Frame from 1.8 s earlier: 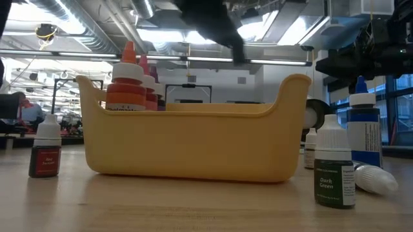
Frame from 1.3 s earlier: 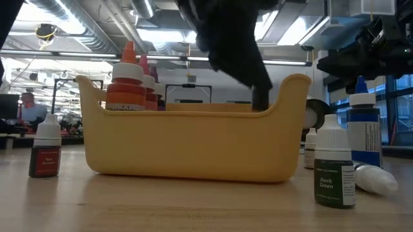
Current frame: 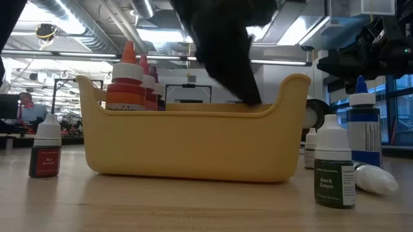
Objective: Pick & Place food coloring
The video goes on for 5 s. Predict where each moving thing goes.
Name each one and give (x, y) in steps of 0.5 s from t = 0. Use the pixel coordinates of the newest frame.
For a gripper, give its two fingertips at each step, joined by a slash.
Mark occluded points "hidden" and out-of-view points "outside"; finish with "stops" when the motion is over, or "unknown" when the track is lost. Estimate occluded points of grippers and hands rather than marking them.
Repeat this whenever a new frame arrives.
small dark dropper bottle: hidden hidden hidden hidden hidden hidden hidden hidden hidden (241, 34) (246, 88)
robot's left gripper: (255, 106)/(258, 106) (219, 20)/(220, 18) (175, 64)/(178, 61) (164, 118)/(172, 115) (175, 126)/(183, 126) (171, 133)/(179, 134) (170, 144)/(177, 146) (171, 145)/(173, 145) (195, 92)/(196, 92) (233, 39)/(234, 36) (253, 96)/(254, 93)

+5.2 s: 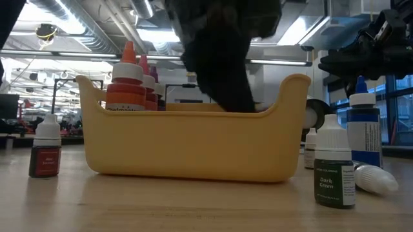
robot's left gripper: (251, 124)/(253, 122) (244, 154)/(247, 153) (245, 153)/(247, 153) (245, 118)/(248, 114) outside outside (168, 26)/(171, 21) (164, 38)/(167, 33) (160, 46)/(164, 42) stops
robot's right gripper: (320, 62)/(319, 66) (320, 62)/(319, 66) (320, 62)/(319, 66) (321, 44)/(319, 49) (327, 19)/(325, 24) (325, 21)/(322, 36) (318, 14)/(320, 34) (266, 63)/(266, 72) (266, 114)/(256, 118) (258, 145)/(250, 145) (250, 122)/(249, 123)

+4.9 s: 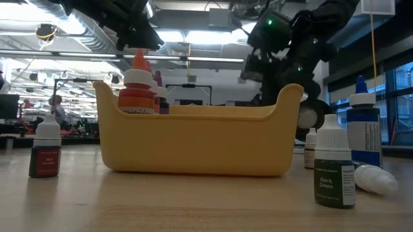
yellow plastic bin: (199, 137) (199, 137) (199, 137) (199, 137) (205, 137) (210, 137) stops
small white-labelled dropper bottle: hidden hidden (235, 66) (235, 126) hidden hidden hidden hidden hidden hidden hidden
robot's left gripper: (160, 47)/(164, 43) (167, 36)/(169, 30) outside (142, 9)/outside (129, 19)/outside (118, 8)/outside (77, 36)/(69, 17) (71, 101)/(57, 91) (54, 142)/(36, 140) (58, 140)/(38, 139) (54, 138)/(47, 138)
robot's right gripper: (253, 135)/(252, 135) (246, 43)/(245, 45) (234, 63)/(233, 65) (235, 128)/(234, 127) (239, 145)/(236, 143) (244, 146)/(237, 144) (258, 46)/(249, 52) (265, 6)/(262, 17) (265, 8)/(262, 19) (266, 9)/(262, 20) (273, 16)/(268, 25)

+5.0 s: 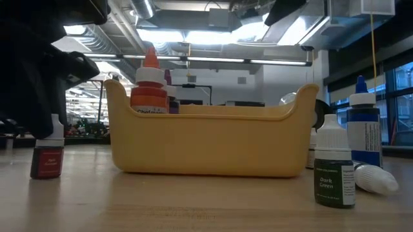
small red-labelled dropper bottle: (49, 149) hidden (224, 31) (237, 121) hidden hidden hidden hidden hidden hidden hidden
large blue food coloring bottle: (364, 131) (364, 131) (364, 131) (364, 131) (364, 131) (364, 131) (364, 131) (363, 131) (344, 86) (241, 19) (209, 89)
robot's left gripper: (54, 138)/(47, 138) outside (224, 23)/(225, 20) (239, 105)/(240, 105) (237, 125)/(240, 125) (239, 122)/(241, 122) (251, 39)/(253, 36) outside (195, 1)/outside outside outside
robot's right gripper: (273, 16)/(268, 25) (286, 25)/(280, 32) (311, 8)/(304, 21) outside/(313, 10) (340, 15)/(330, 31) (372, 65)/(356, 76) (374, 88)/(356, 97) (363, 104)/(352, 108) (341, 65)/(336, 71) outside/(244, 3) (208, 64)/(208, 69)

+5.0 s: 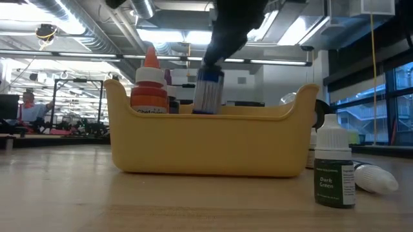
large blue food coloring bottle: (209, 89) (204, 115) (202, 116) stops
small white-labelled dropper bottle: (312, 150) (312, 150) (312, 150) (312, 150) (312, 150) (312, 150) (312, 150) (312, 150) (304, 105) (266, 71) (235, 105)
robot's right gripper: (208, 64)/(208, 69) (199, 88)/(200, 93) (199, 88)/(199, 93) (201, 52)/(201, 59) (304, 35)/(294, 44) (327, 107)/(305, 112) (321, 128)/(301, 129) (316, 147)/(307, 146) (324, 116)/(321, 115) (261, 44)/(259, 47) (233, 95)/(233, 97)

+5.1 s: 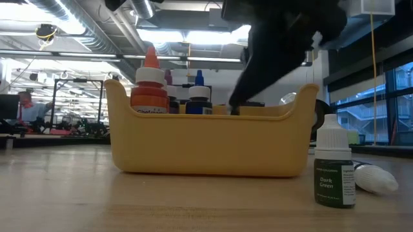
small white-labelled dropper bottle: (232, 117) (230, 129) hidden hidden hidden hidden hidden hidden hidden hidden hidden
large yellow food coloring bottle: hidden hidden hidden hidden hidden hidden hidden hidden (301, 3) (229, 12) (211, 69)
robot's right gripper: (233, 105)/(232, 106) (230, 128)/(229, 128) (231, 124)/(229, 124) (273, 46)/(266, 53) outside/(409, 27) outside outside outside outside outside (212, 50)/(211, 57)

